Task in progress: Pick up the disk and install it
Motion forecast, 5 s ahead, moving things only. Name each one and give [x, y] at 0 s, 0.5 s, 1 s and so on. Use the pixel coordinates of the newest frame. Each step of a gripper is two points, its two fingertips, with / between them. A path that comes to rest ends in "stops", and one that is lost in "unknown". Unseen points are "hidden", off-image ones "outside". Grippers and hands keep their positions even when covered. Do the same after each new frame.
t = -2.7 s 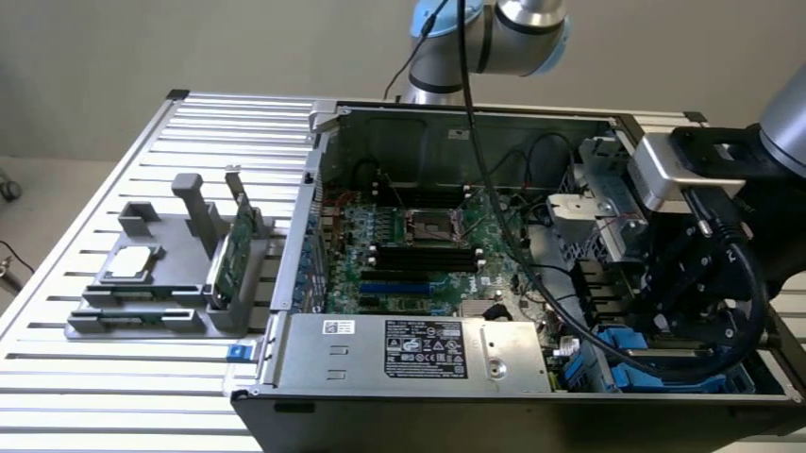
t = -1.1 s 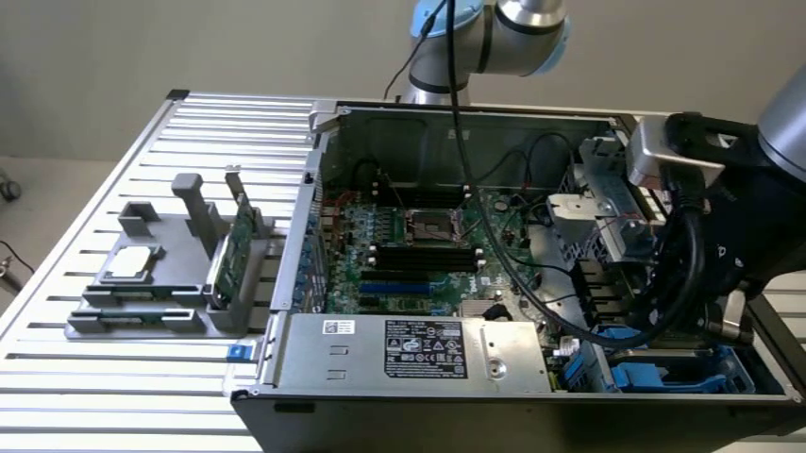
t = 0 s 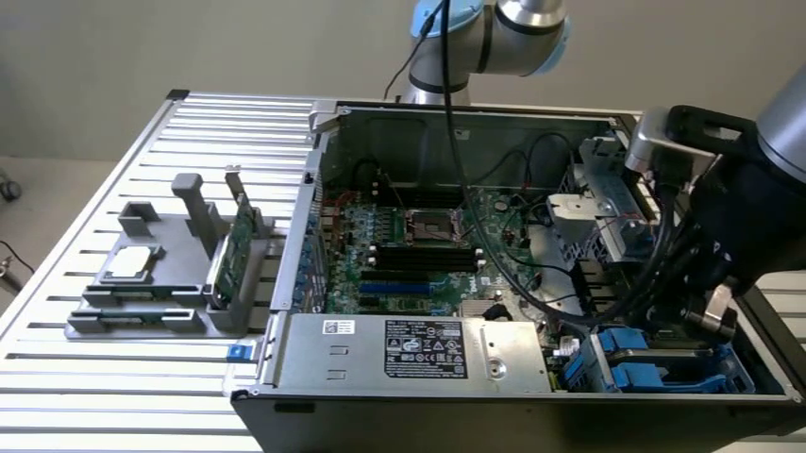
gripper: [643, 319]/[640, 333] [646, 318]/[642, 331] [651, 314]/[646, 326] [656, 310]/[650, 322] [661, 307]/[654, 318] [666, 303]/[658, 314] [669, 302]/[659, 312] [673, 302]/[663, 312] [680, 303]/[669, 311] [689, 303]/[677, 312] [700, 305]/[687, 313]

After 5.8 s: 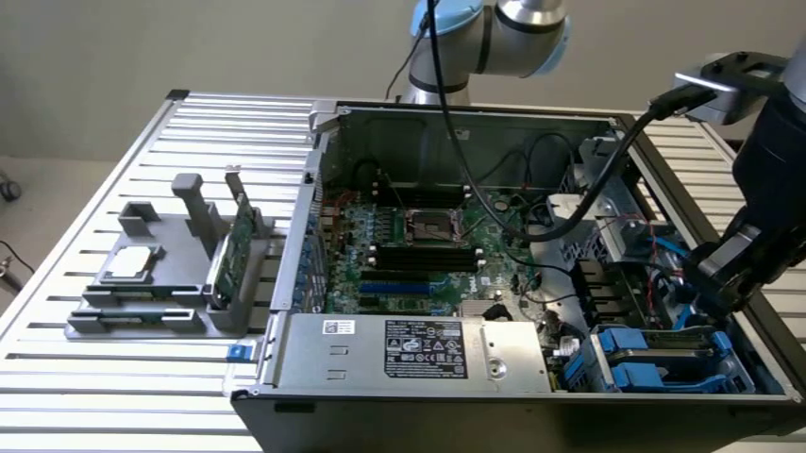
gripper: [722, 313]/[709, 321] [730, 316]/[716, 324] [734, 318]/[719, 326] [737, 319]/[721, 326] [739, 315]/[722, 321] [741, 309]/[724, 316] [740, 305]/[722, 311] [741, 307]/[722, 312] [740, 310]/[720, 314] [736, 310]/[716, 312] [732, 308]/[712, 309]

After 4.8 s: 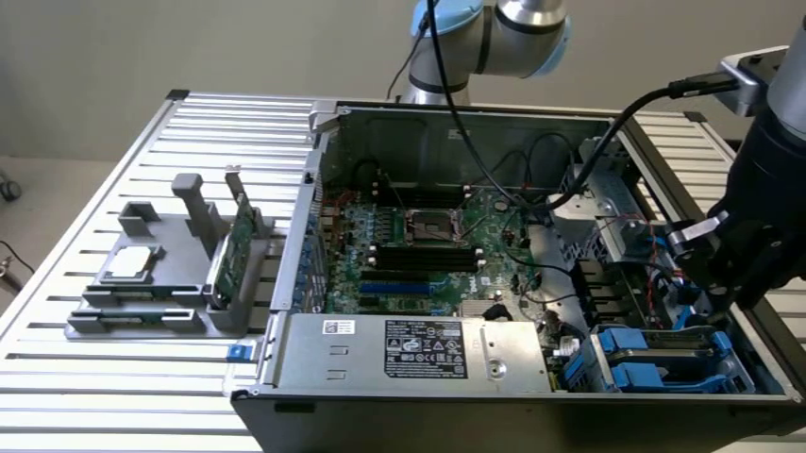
gripper: [734, 309]/[714, 311] [729, 304]/[709, 305] [728, 306]/[707, 306] [726, 307]/[705, 306] [725, 306]/[704, 304] [723, 307]/[701, 305] [733, 310]/[689, 304] [737, 312]/[687, 304] [741, 313]/[691, 304] [740, 310]/[690, 301] [738, 305]/[689, 296]

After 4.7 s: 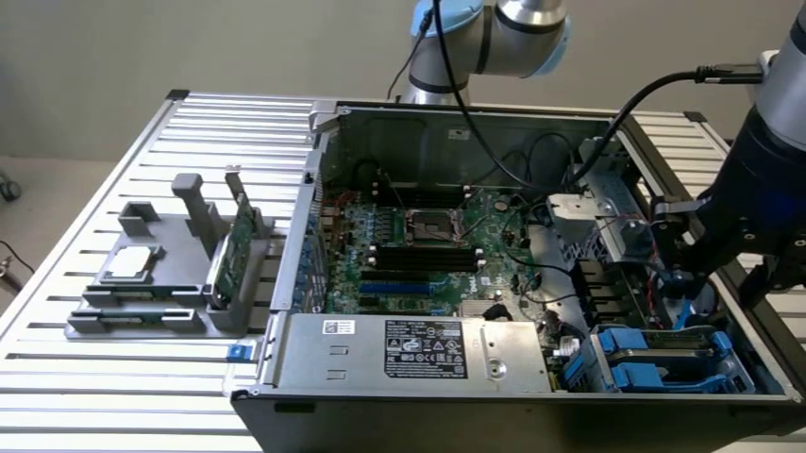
gripper: [739, 308]/[689, 299] [739, 304]/[690, 295] [745, 304]/[696, 295] [755, 304]/[704, 296] [756, 306]/[705, 297] [762, 316]/[709, 306] [767, 329]/[714, 318] [765, 334]/[712, 321] [764, 339]/[711, 323] [763, 344]/[710, 326] [762, 350]/[709, 329]

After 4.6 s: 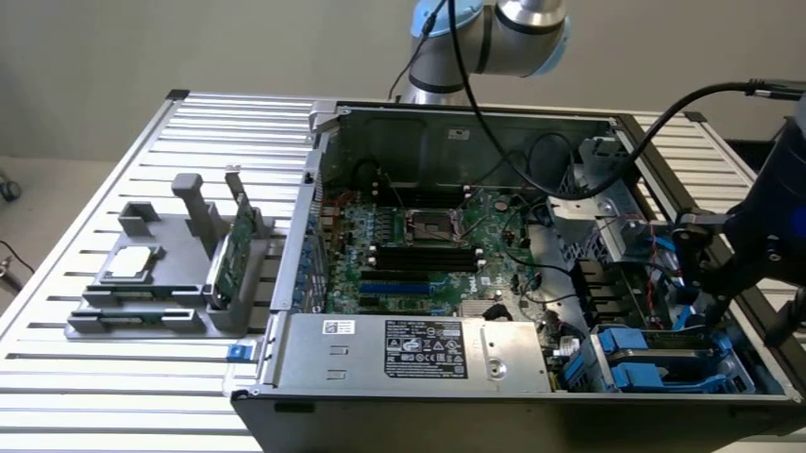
gripper: [763, 345]/[710, 327] [761, 351]/[709, 329] [760, 356]/[708, 332] [759, 360]/[708, 334] [757, 360]/[707, 333] [754, 359]/[705, 331] [750, 357]/[703, 327] [746, 356]/[701, 325] [745, 358]/[700, 326] [742, 360]/[699, 327] [737, 362]/[697, 328]

